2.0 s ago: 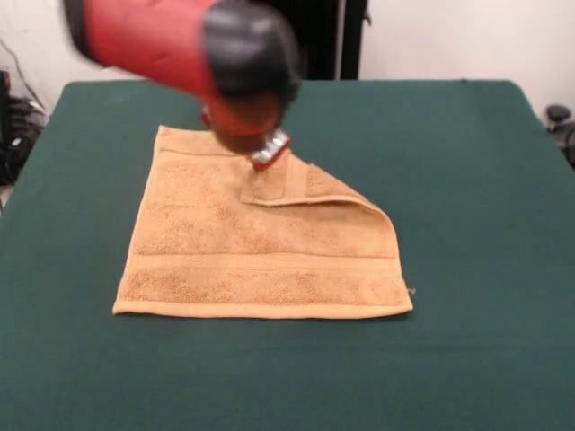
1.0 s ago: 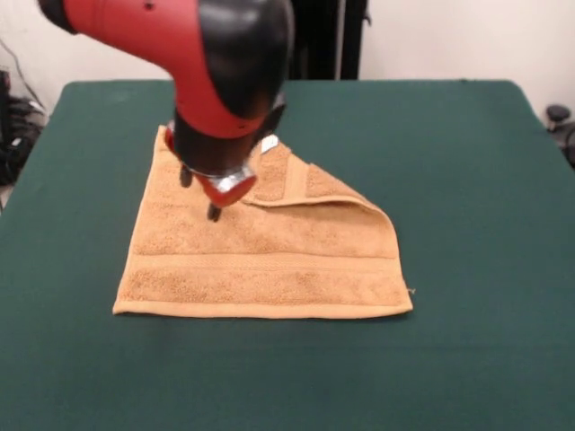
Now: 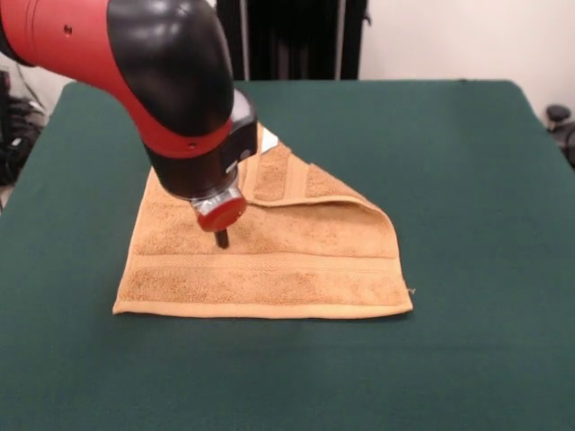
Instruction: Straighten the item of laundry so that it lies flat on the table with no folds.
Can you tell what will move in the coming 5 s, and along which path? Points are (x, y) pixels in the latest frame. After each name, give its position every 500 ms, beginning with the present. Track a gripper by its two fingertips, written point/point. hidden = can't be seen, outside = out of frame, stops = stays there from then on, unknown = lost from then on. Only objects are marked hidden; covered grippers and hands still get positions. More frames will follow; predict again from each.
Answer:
orange towel: (257, 231) (257, 231) (257, 231) (257, 231) (257, 231) (260, 229) (273, 224) (279, 221) (283, 220) (300, 216) (329, 211)
gripper: (219, 241)/(203, 217) (222, 251)/(207, 226) (222, 252)/(209, 228) (224, 252)/(212, 228) (225, 252)/(214, 229) (243, 243)/(231, 220) (276, 233)/(262, 211) (284, 229)/(270, 208) (288, 225)/(274, 204) (302, 220)/(287, 199) (334, 214)/(319, 193)

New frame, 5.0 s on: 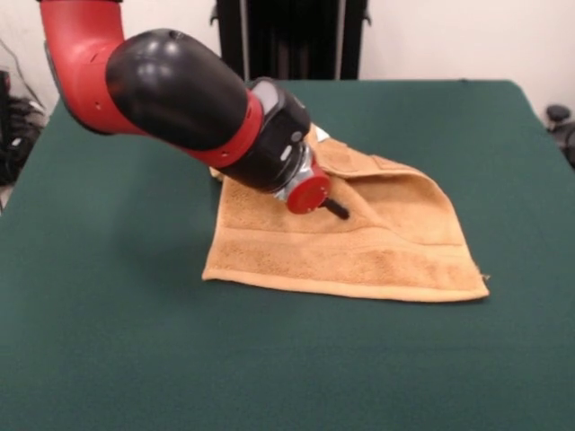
orange towel: (332, 210) (350, 206) (357, 203) (358, 202) (359, 202) (360, 201) (362, 199) stops
gripper: (344, 211)/(329, 191) (363, 204)/(348, 185) (379, 188)/(363, 170) (384, 176)/(367, 158) (390, 179)/(373, 161) (412, 185)/(396, 166) (418, 181)/(402, 163) (426, 151)/(408, 135) (431, 149)/(412, 133) (440, 179)/(424, 162) (446, 184)/(429, 167)

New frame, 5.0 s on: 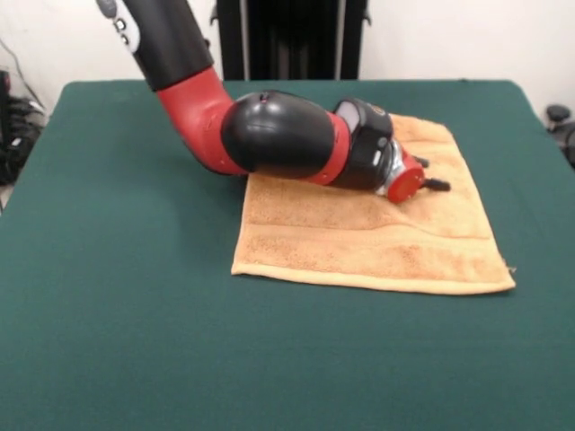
orange towel: (365, 198) (365, 200) (355, 207) (331, 211) (318, 214) (319, 214) (324, 216) (329, 219) (330, 223) stops
gripper: (446, 184)/(430, 167) (442, 185)/(416, 172) (421, 204)/(393, 190) (381, 223)/(356, 206) (357, 223)/(339, 203) (371, 220)/(353, 200) (391, 219)/(374, 200) (406, 221)/(386, 203) (416, 221)/(393, 204) (415, 222)/(392, 205) (409, 224)/(391, 205)

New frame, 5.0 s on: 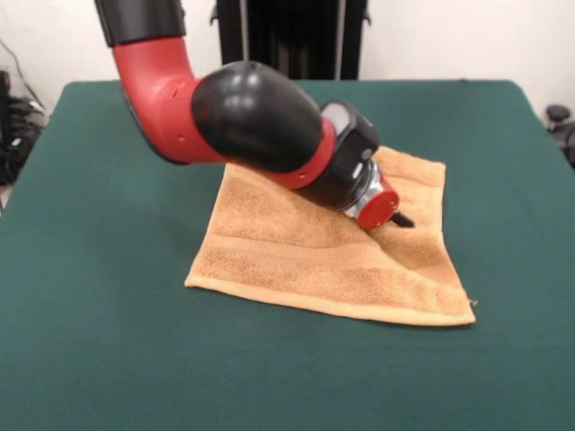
orange towel: (331, 224) (331, 224) (335, 225) (345, 225) (362, 221) stops
gripper: (409, 224)/(391, 205) (409, 224)/(393, 205) (418, 223)/(403, 204) (442, 215)/(425, 197) (463, 207)/(445, 189) (462, 206)/(435, 192) (446, 210)/(417, 198) (441, 207)/(414, 192) (423, 193)/(406, 173) (467, 170)/(449, 151) (498, 162)/(478, 145)

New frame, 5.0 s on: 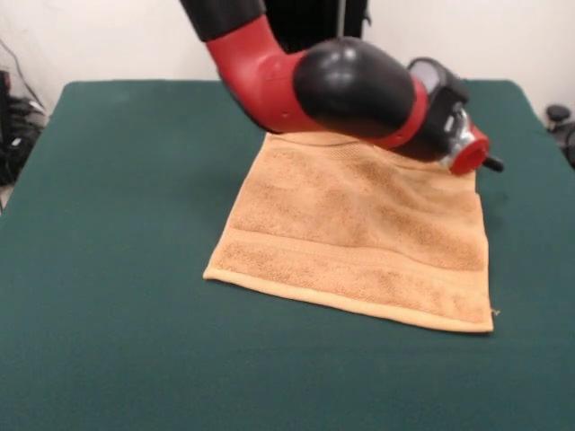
orange towel: (359, 223) (359, 223) (359, 223) (359, 223) (359, 223) (359, 223) (359, 223) (359, 223) (358, 223) (347, 227) (330, 232)
gripper: (499, 163)/(479, 146) (502, 174)/(480, 158) (501, 175)/(480, 158) (501, 175)/(482, 158) (502, 175)/(482, 159) (504, 180)/(485, 164) (505, 180)/(486, 165) (509, 180)/(488, 166) (501, 176)/(472, 165) (436, 200)/(409, 186) (390, 217)/(365, 201)

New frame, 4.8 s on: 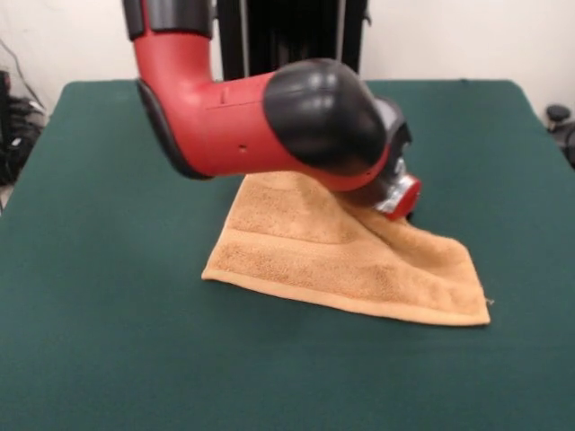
orange towel: (334, 232) (324, 232) (321, 233) (316, 238) (310, 241) (303, 245) (291, 248) (281, 250) (273, 252) (268, 253) (255, 260)
gripper: (404, 212)/(379, 196) (387, 218)/(362, 201) (382, 220)/(357, 203) (375, 220)/(346, 207) (363, 223)/(333, 212) (359, 225)/(329, 214) (350, 228)/(320, 216) (339, 232)/(310, 219) (334, 233)/(304, 220) (328, 234)/(299, 222) (317, 240)/(287, 228)

